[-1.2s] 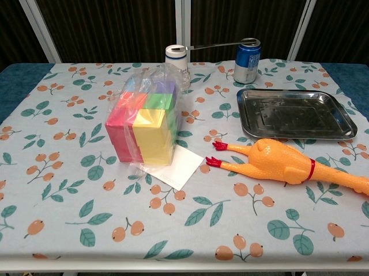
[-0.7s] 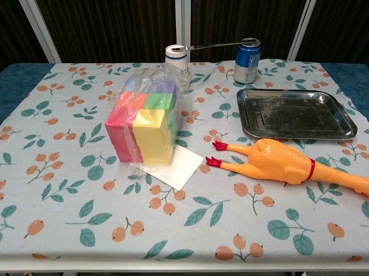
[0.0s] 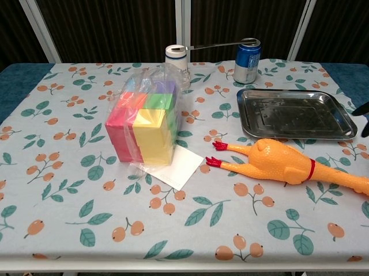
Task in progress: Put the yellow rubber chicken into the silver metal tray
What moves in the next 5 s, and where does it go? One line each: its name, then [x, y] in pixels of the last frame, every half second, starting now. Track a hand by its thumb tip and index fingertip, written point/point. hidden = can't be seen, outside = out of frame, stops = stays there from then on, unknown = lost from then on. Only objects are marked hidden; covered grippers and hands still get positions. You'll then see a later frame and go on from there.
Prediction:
yellow rubber chicken: [291, 166] [291, 166] [292, 167] [297, 140] [249, 75] [187, 3] [134, 0] [118, 0] [111, 3] [108, 5] [110, 6]
right robot hand: [368, 161]/[363, 136] [336, 189]/[321, 156] [321, 186]/[314, 162] [331, 146]/[323, 129] [301, 76]/[292, 67] [259, 0]/[251, 0] [193, 0]/[184, 0] [169, 0]/[160, 0] [157, 0]/[149, 0] stops
left robot hand: outside outside outside outside outside outside [49, 0]/[66, 0] [69, 4]/[84, 2] [85, 13]/[93, 9] [89, 15]/[94, 13] [84, 9]/[92, 12]

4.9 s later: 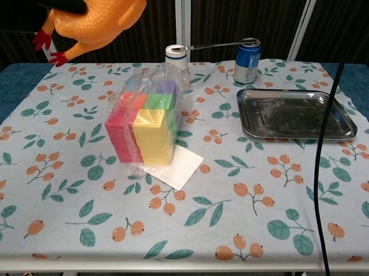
yellow rubber chicken: [108, 5] [112, 12] [107, 12] [108, 9] [112, 6] [186, 0] [284, 30] [309, 81] [293, 89] [286, 100] [286, 102]
right robot hand: [159, 0]/[150, 0] [154, 0]/[145, 0] [150, 0]/[141, 0] [158, 0]/[150, 0] [170, 0]/[161, 0] [245, 0]/[239, 0] [332, 36]/[334, 25] [344, 92]/[346, 77] [320, 98]/[321, 83] [322, 107]/[315, 82] [340, 102]/[332, 60]
left robot hand: [86, 8]/[92, 12] [82, 14]/[93, 15] [95, 26]/[95, 20] [91, 20]/[92, 16] [82, 13]/[86, 12] [42, 28]/[55, 24] [18, 56]/[28, 3] [10, 68]/[26, 7] [6, 71]/[13, 11] [3, 75]/[7, 23] outside

